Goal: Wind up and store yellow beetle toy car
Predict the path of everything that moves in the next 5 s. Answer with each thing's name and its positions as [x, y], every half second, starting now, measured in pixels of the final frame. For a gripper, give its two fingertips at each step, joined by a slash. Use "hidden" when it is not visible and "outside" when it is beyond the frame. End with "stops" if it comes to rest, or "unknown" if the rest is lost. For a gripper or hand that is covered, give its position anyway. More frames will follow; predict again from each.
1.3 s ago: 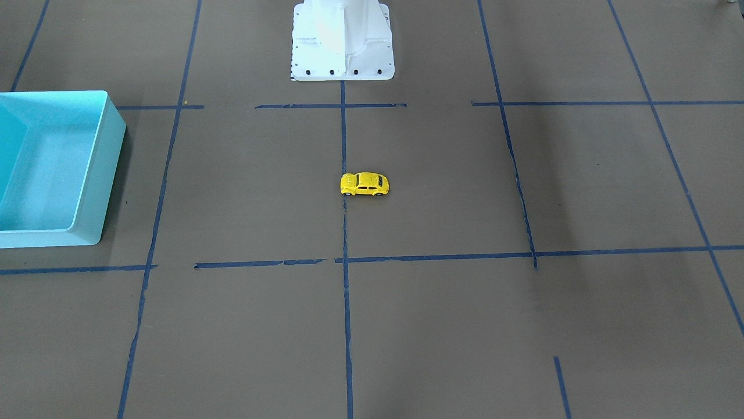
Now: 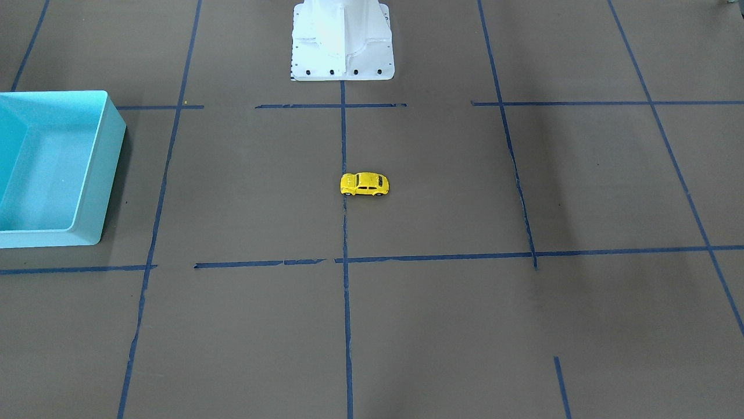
robot's left gripper: outside outside outside outside outside/[728, 142] [681, 175]/[630, 158] [504, 180]/[474, 147] [385, 153]/[384, 120] [371, 157]/[374, 125] [371, 180]/[373, 148] [363, 192]/[365, 159]

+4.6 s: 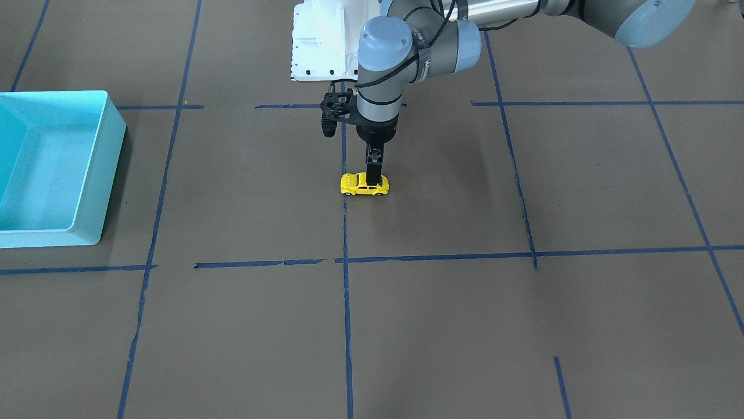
robot's left gripper: [370, 183]/[372, 150] [362, 193]/[364, 161] [359, 197]/[360, 165] [354, 196]/[356, 165] [354, 194]/[356, 164] [356, 191]/[358, 163] [364, 192]/[364, 169] [368, 191]/[368, 175] [374, 192]/[374, 175] [370, 192]/[370, 175] [361, 191]/[362, 174]

